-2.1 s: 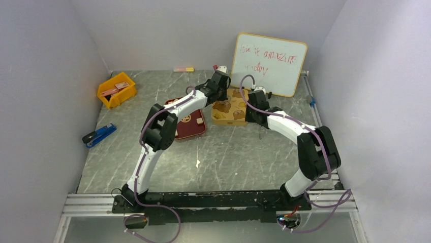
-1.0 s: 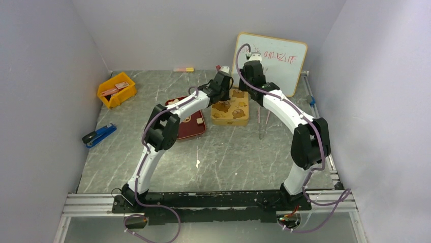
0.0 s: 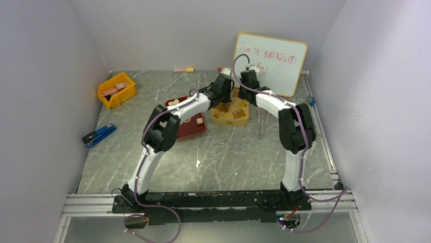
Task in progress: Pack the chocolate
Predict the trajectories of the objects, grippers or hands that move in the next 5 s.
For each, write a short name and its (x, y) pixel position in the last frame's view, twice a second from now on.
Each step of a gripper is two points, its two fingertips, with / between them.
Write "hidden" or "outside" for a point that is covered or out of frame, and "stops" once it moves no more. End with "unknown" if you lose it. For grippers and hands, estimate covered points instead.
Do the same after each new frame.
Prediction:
robot's left gripper: (227, 98)/(227, 98) (213, 100)/(213, 100) (204, 106)/(205, 106) (200, 108)/(206, 107) (202, 107)/(208, 105) (204, 110)/(210, 109) (205, 109)/(210, 108) (207, 108)/(212, 107) (208, 105)/(214, 104) (210, 103)/(215, 102) (211, 102)/(216, 102)
robot's right gripper: (244, 94)/(244, 94) (244, 94)/(244, 94) (245, 94)/(245, 94) (243, 95)/(250, 96) (245, 94)/(253, 95) (244, 102)/(253, 103) (245, 102)/(253, 103) (244, 103)/(253, 105) (243, 102)/(251, 104) (243, 101)/(251, 102) (246, 100)/(252, 101)

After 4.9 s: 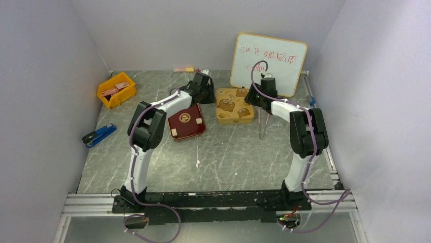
robot's left gripper: (211, 102)/(216, 102) (211, 110)/(217, 110) (208, 114)/(213, 114) (205, 107)/(209, 106) (203, 114)/(208, 112) (208, 109)/(212, 107) (209, 111)/(213, 109) (212, 114)/(215, 112) (214, 111)/(214, 111) stops

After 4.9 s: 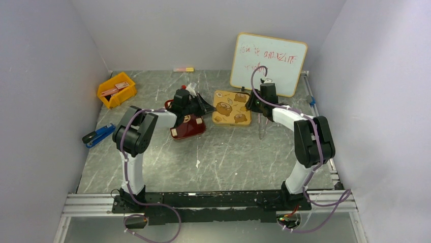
yellow bear-print tin lid: (232, 108) (232, 105) (233, 106) (234, 106) (234, 106) (235, 105) (235, 104) (234, 103) (233, 102) (230, 101) (228, 101)
robot's left gripper: (215, 110)/(215, 109) (215, 107)/(216, 107) (216, 106)/(217, 106) (217, 107)/(218, 107) (218, 109)/(218, 108) (219, 106)/(219, 105) (219, 106)/(219, 106) (219, 105)/(219, 105) (217, 105)/(218, 104) stops

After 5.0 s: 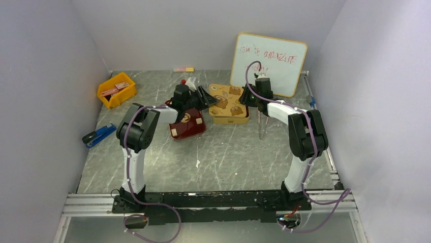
robot's left gripper: (214, 104)/(218, 101) (213, 103)/(218, 101) (215, 104)/(220, 102) (217, 105)/(222, 104) (218, 105)/(222, 103) (217, 104)/(220, 103) (214, 102)/(216, 101) (216, 101)/(216, 100) (216, 98)/(216, 97) (221, 101)/(221, 100) (225, 100)/(226, 99)

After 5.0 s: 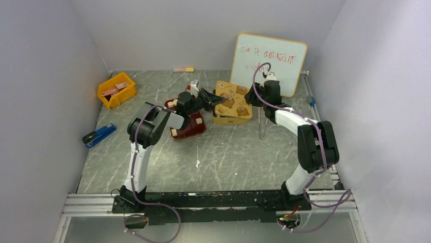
robot's left gripper: (225, 100)/(226, 99) (226, 100)/(226, 99) (226, 99)/(226, 98) (225, 100)/(226, 99) (224, 100)/(224, 99) (221, 101)/(222, 99) (217, 100)/(218, 98) (213, 102)/(214, 99) (210, 102)/(211, 99) stops

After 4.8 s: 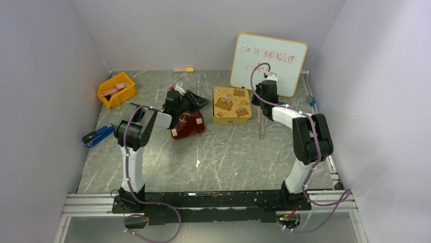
yellow bear-print tin lid: (232, 103) (232, 103) (231, 103) (230, 103) (229, 103) (229, 103) (229, 103) (228, 103) (227, 103) (224, 103) (222, 103)
robot's left gripper: (208, 103)/(209, 101) (208, 102)/(209, 100) (208, 102)/(210, 100) (208, 103)/(210, 101) (207, 105)/(208, 104) (208, 106)/(209, 105) (208, 107)/(209, 106) (208, 108)/(209, 107) (207, 108)/(208, 108) (203, 100)/(204, 99) (201, 94)/(202, 93)
robot's right gripper: (253, 97)/(254, 97) (252, 102)/(252, 102) (250, 101)/(250, 101) (249, 102)/(249, 102) (248, 101)/(248, 101) (247, 100)/(247, 100) (247, 100)/(247, 100) (246, 100)/(246, 100) (245, 100)/(246, 100) (242, 100)/(243, 100) (240, 100)/(240, 100)

